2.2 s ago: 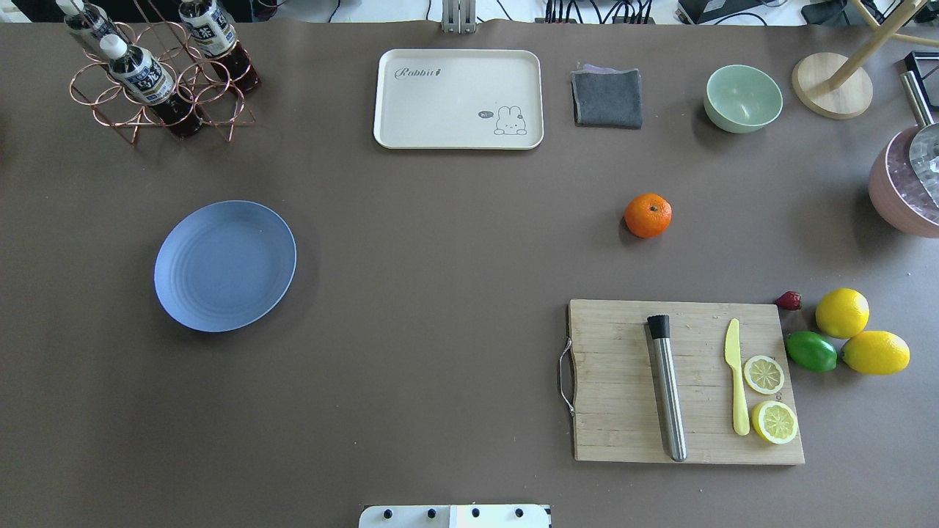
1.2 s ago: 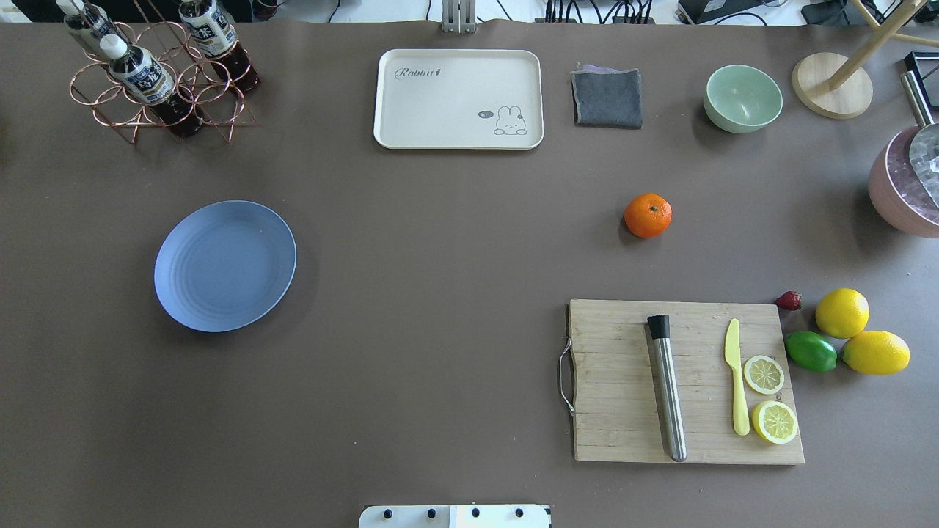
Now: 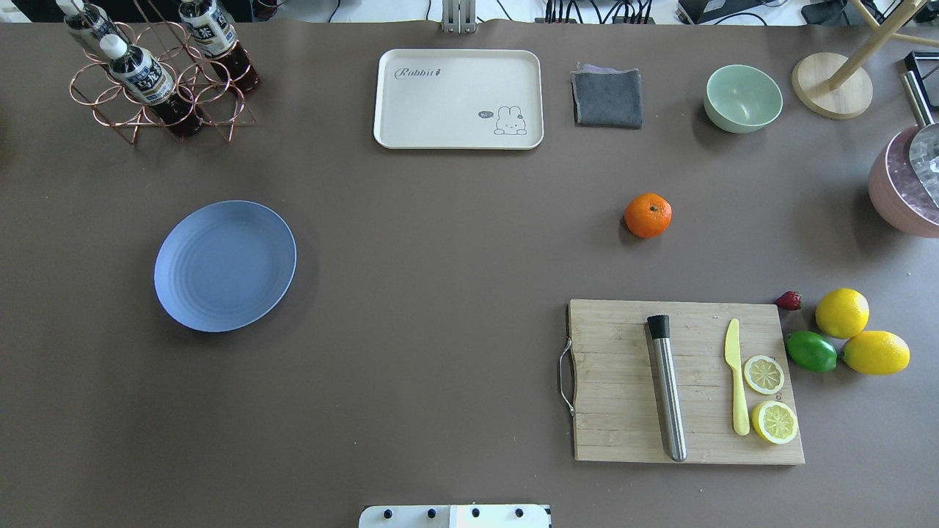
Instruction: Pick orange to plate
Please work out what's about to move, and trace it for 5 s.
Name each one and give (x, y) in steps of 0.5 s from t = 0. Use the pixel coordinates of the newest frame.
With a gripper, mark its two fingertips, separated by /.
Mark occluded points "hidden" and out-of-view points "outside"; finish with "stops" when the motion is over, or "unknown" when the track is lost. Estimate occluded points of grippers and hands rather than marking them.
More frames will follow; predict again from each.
robot's left gripper: outside outside outside outside outside outside outside (20, 226)/(64, 219) (110, 255)/(153, 253) (160, 265)/(201, 267) (166, 271)/(198, 272)

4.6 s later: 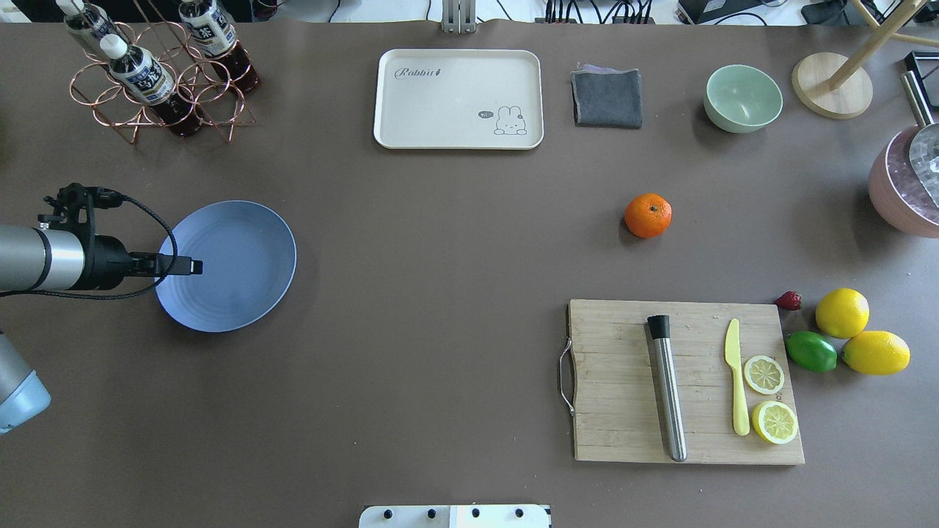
blue plate: (225, 265) (228, 265) (245, 273) (257, 261) (325, 224) (408, 227) (439, 255) (466, 278) (473, 272) stops
robot's left gripper: (162, 268)/(202, 269) (171, 271)/(198, 272) (181, 267)/(182, 266) (192, 260)/(193, 260) (247, 224)/(249, 224) (337, 229)/(339, 229) (373, 261)/(374, 260) (401, 286)/(403, 285) (411, 274)/(413, 273) (371, 241)/(412, 231) (326, 211)/(379, 208)
robot's right gripper: outside outside outside outside outside outside (836, 132)/(895, 137) (742, 138)/(802, 143) (721, 148)/(780, 150) (671, 166)/(730, 166) (622, 194)/(674, 194)

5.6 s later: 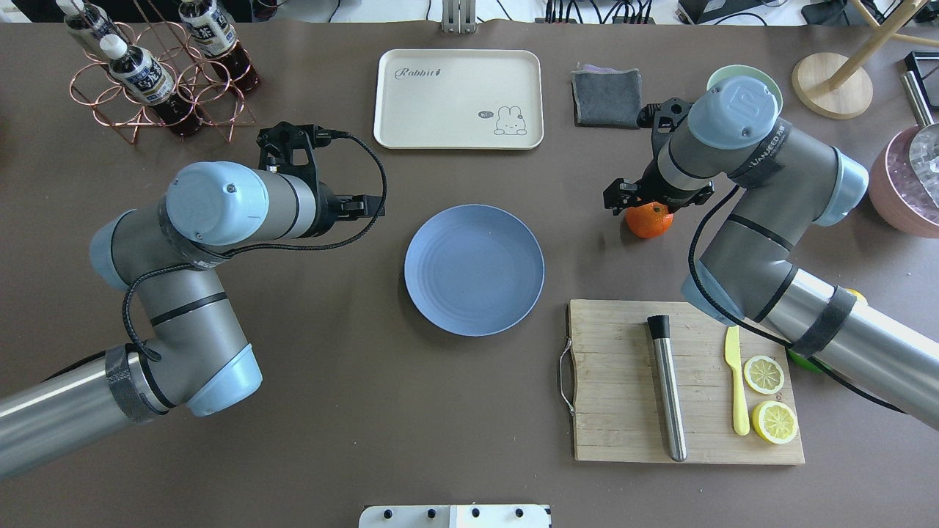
orange: (647, 216) (647, 216) (644, 216) (643, 217) (634, 214) (608, 196) (544, 233) (504, 263) (490, 281) (480, 281) (475, 276)
robot's left gripper: (325, 210)/(378, 207) (326, 213)/(379, 210) (326, 213)/(379, 210) (326, 213)/(379, 210) (330, 213)/(382, 211) (315, 197)/(368, 196) (261, 159)/(316, 164) (210, 137)/(264, 145) (203, 136)/(257, 145) stops
robot's right gripper: (617, 210)/(668, 208) (625, 199)/(676, 198) (624, 200)/(675, 199) (613, 208)/(663, 206) (616, 205)/(656, 204) (585, 180)/(627, 180) (518, 212)/(561, 214) (476, 259)/(518, 259) (464, 275)/(506, 274) (454, 272)/(496, 272) (454, 262)/(496, 262)

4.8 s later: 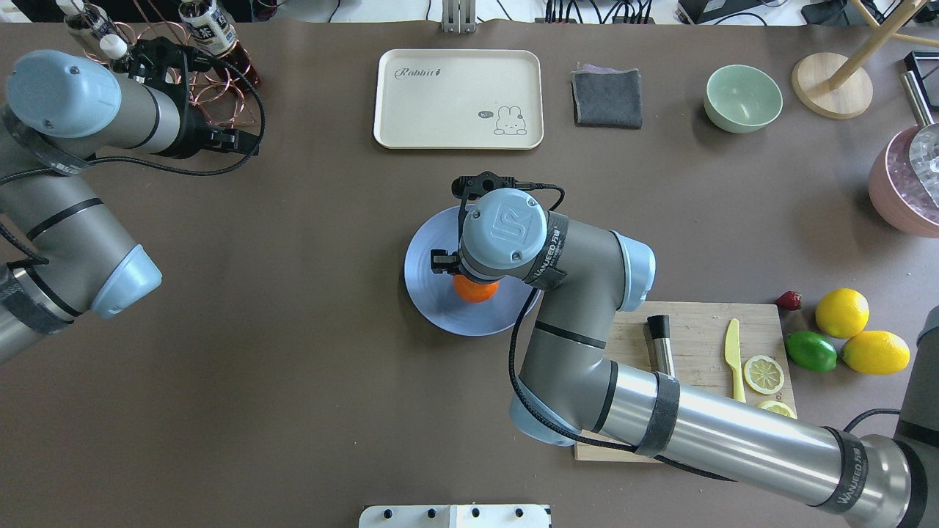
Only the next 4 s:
robot's left gripper: (200, 138)/(255, 147) (201, 138)/(256, 146) (202, 137)/(256, 146) (183, 132)/(238, 143) (51, 117)/(110, 140) outside outside outside outside
robot's right gripper: (453, 267)/(495, 267) (453, 260)/(495, 260) (445, 251)/(496, 252) (450, 219)/(505, 223) (522, 173)/(580, 176) (695, 129)/(752, 121) (897, 118)/outside outside outside

